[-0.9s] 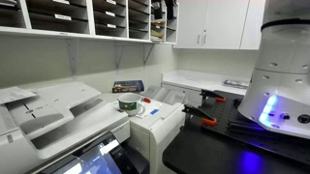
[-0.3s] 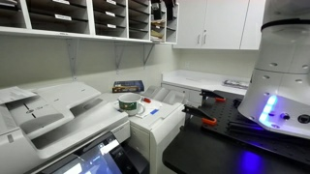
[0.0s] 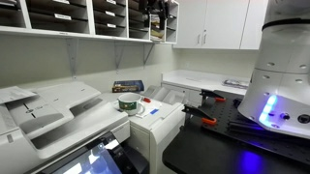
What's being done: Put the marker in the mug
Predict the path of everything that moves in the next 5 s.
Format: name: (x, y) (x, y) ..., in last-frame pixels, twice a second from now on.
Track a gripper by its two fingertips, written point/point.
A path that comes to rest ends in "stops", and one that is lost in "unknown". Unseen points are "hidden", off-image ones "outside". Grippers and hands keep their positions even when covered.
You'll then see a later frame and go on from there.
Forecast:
grey marker with red cap: (140, 98) (140, 98) (140, 98) (140, 98) (140, 98) (140, 98) (140, 98) (140, 98) (141, 94) (144, 87) (145, 82)
gripper: (160, 30)/(147, 27) (152, 54)/(141, 54) (151, 55)/(141, 55) (153, 70)/(143, 72) (153, 87)/(143, 90) (147, 90)/(137, 93) (143, 95)/(136, 98) (141, 97)/(138, 98) (137, 91)/(135, 92) (143, 81)/(142, 82) (141, 81)/(140, 82)

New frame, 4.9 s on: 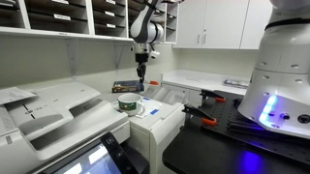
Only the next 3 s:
grey marker with red cap: (146, 82) (135, 84) (129, 83) (127, 88) (126, 101) stops
gripper: (143, 81)/(142, 82) (129, 82)/(129, 83) (123, 80)/(124, 81) (122, 86)/(123, 86) (119, 88)/(121, 88) (123, 82)/(127, 83) (134, 71)/(137, 71)

